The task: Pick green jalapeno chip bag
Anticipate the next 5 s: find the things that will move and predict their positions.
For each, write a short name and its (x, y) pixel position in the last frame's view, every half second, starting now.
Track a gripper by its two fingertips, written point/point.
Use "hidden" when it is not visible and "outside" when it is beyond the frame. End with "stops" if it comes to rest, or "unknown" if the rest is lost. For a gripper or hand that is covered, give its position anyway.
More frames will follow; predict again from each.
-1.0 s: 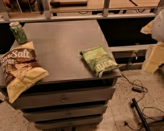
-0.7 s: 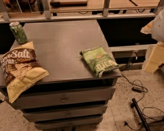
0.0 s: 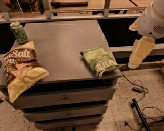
green jalapeno chip bag: (99, 61) (99, 61) (99, 61) (99, 61) (99, 62) (99, 62) (99, 62) (100, 63) (100, 63) (100, 62) (104, 58)
robot gripper: (132, 67)/(129, 28) (121, 67)/(121, 31) (110, 67)/(113, 35) (101, 68)/(107, 39) (98, 72)/(105, 44) (94, 76)/(102, 49) (94, 75)/(101, 53) (94, 74)/(101, 54) (95, 73)/(101, 55) (96, 70)/(101, 57) (100, 64)/(105, 53)

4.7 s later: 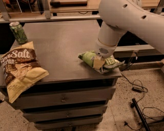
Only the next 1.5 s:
green jalapeno chip bag: (100, 62) (106, 56) (113, 50) (117, 46)
robot gripper: (96, 69)/(100, 58) (102, 61)/(107, 50) (109, 54)/(113, 43) (113, 49)/(118, 38)

